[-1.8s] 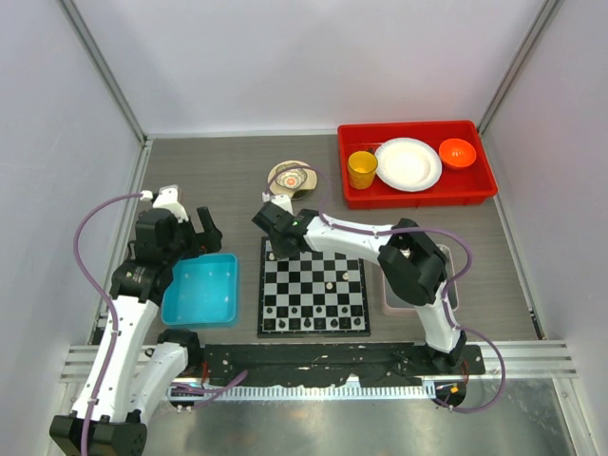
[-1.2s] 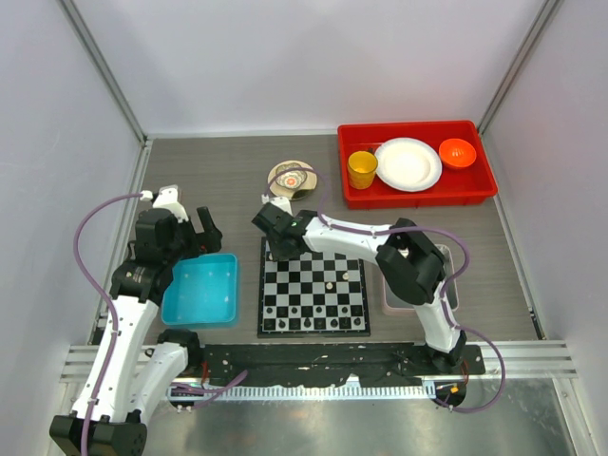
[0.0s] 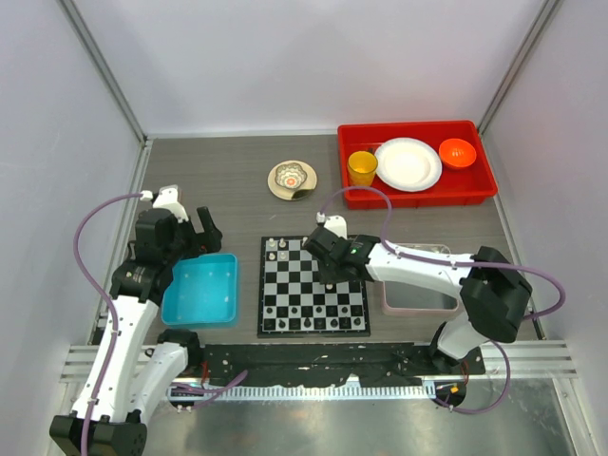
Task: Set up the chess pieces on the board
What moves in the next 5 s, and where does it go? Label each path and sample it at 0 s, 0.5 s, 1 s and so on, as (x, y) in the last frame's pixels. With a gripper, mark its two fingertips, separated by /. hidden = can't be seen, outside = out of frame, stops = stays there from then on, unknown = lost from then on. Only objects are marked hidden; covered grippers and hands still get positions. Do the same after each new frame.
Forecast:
white pawn: (329, 285) (329, 285) hidden hidden hidden hidden hidden (295, 256) stops
robot's right gripper: (324, 277)/(333, 276) (324, 280)/(333, 279) (326, 282)/(333, 281) (323, 278)/(325, 278) (291, 255)/(293, 254) (293, 253)/(295, 252) (293, 252)/(295, 252) (293, 252)/(298, 250) (293, 250)/(299, 248) (309, 241)/(317, 240) (342, 266)/(355, 265)

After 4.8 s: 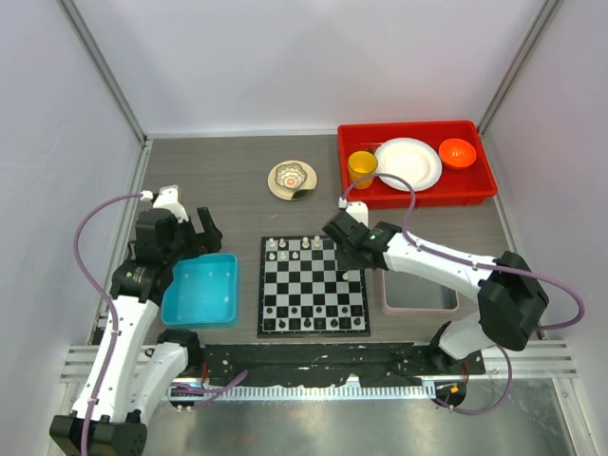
white pawn: (346, 276) (346, 276) hidden hidden hidden hidden hidden hidden hidden hidden (306, 255)
robot's right gripper: (343, 263)/(353, 262) (342, 271)/(353, 271) (343, 275)/(351, 274) (342, 272)/(344, 272) (314, 250)/(316, 250) (307, 252)/(309, 252) (305, 252)/(308, 252) (303, 253)/(309, 252) (302, 248)/(310, 246) (377, 226)/(389, 230) (420, 244)/(431, 252)

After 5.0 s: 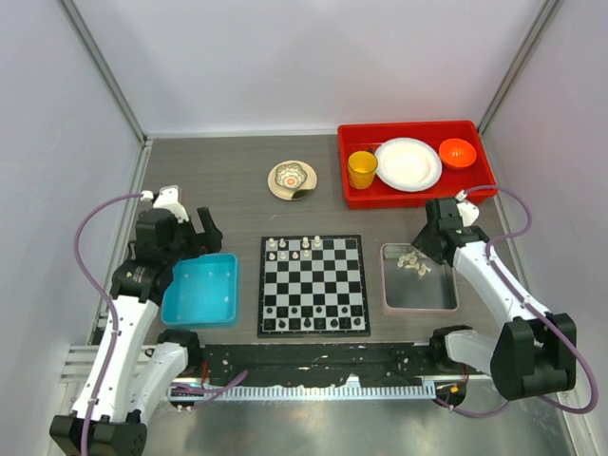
white bishop: (414, 259) (416, 260) (418, 261) (418, 255) (401, 231) hidden (320, 275) hidden (318, 276) (318, 276) hidden
robot's left gripper: (187, 239)/(221, 233) (187, 239)/(221, 233) (187, 239)/(221, 233) (192, 239)/(225, 234) (203, 238)/(233, 232) (222, 244)/(252, 241) (222, 244)/(252, 241) (224, 245)/(254, 242) (265, 255)/(293, 263) (300, 257)/(321, 266) (309, 266)/(325, 273)
robot's right gripper: (419, 246)/(431, 254) (416, 255)/(424, 260) (416, 259)/(418, 261) (424, 251)/(426, 252) (392, 229)/(394, 229) (329, 257)/(331, 256) (316, 272)/(320, 271) (312, 260)/(326, 257) (373, 248)/(389, 251) (383, 250)/(398, 254) (383, 251)/(397, 255)

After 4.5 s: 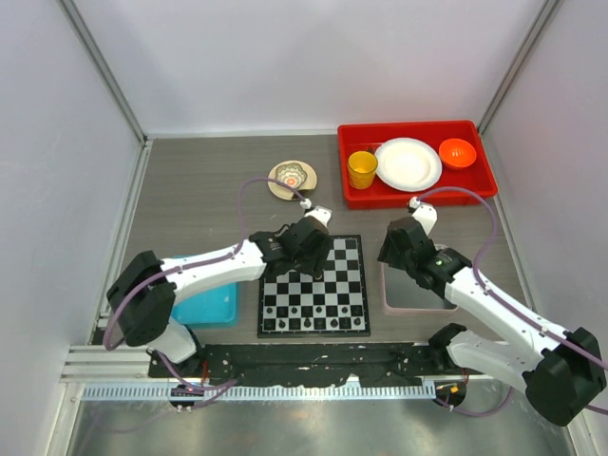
white bishop: (318, 276) hidden hidden hidden hidden hidden hidden hidden hidden hidden (295, 243)
robot's left gripper: (301, 258)/(321, 267) (309, 266)/(324, 274) (313, 266)/(324, 272) (318, 268)/(320, 269) (322, 256)/(322, 256) (303, 232)/(304, 232) (276, 219)/(277, 219) (286, 228)/(287, 229) (293, 229)/(294, 229) (296, 231)/(297, 231) (296, 237)/(296, 237)

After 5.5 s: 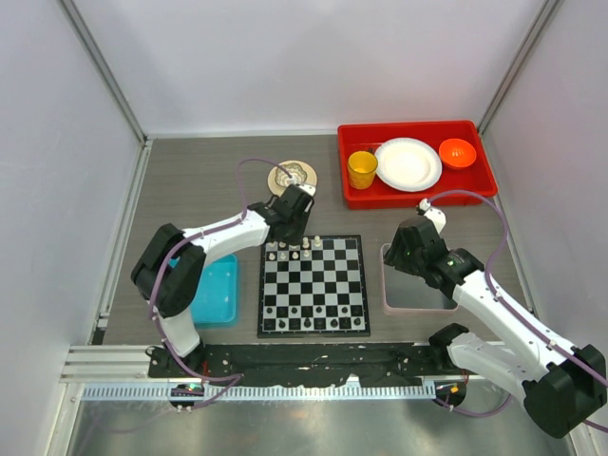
robot's left gripper: (296, 239)/(297, 239) (295, 239)/(299, 241) (295, 241)/(299, 242) (294, 240)/(298, 242) (294, 238)/(301, 240) (291, 230)/(300, 233) (287, 209)/(299, 213) (276, 220)/(289, 226) stops
robot's right gripper: (387, 256)/(401, 260) (387, 257)/(401, 262) (388, 258)/(401, 262) (388, 258)/(401, 263) (388, 259)/(402, 264) (391, 260)/(405, 264) (403, 253)/(417, 257) (418, 253)/(432, 259) (424, 261)/(433, 266) (425, 264)/(432, 267) (422, 268)/(429, 271)

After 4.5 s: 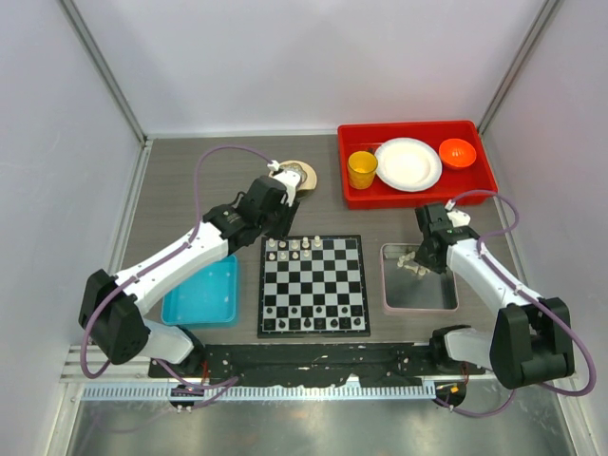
white chess piece: (422, 271) (421, 271) (421, 271) (421, 271) hidden hidden hidden hidden (332, 276) stops
robot's left gripper: (277, 222)/(290, 227) (278, 222)/(290, 228) (278, 223)/(291, 228) (279, 223)/(291, 228) (278, 222)/(291, 227) (272, 218)/(285, 222) (268, 216)/(281, 219) (267, 215)/(281, 218) (271, 217)/(284, 220) (309, 246)/(321, 251) (320, 260)/(334, 264)
robot's right gripper: (425, 264)/(432, 268) (422, 268)/(429, 271) (423, 270)/(425, 271) (425, 268)/(425, 268) (406, 238)/(406, 238) (347, 262)/(347, 262) (334, 275)/(334, 275) (329, 275)/(335, 274) (345, 244)/(355, 245) (400, 241)/(410, 246) (406, 242)/(417, 247)

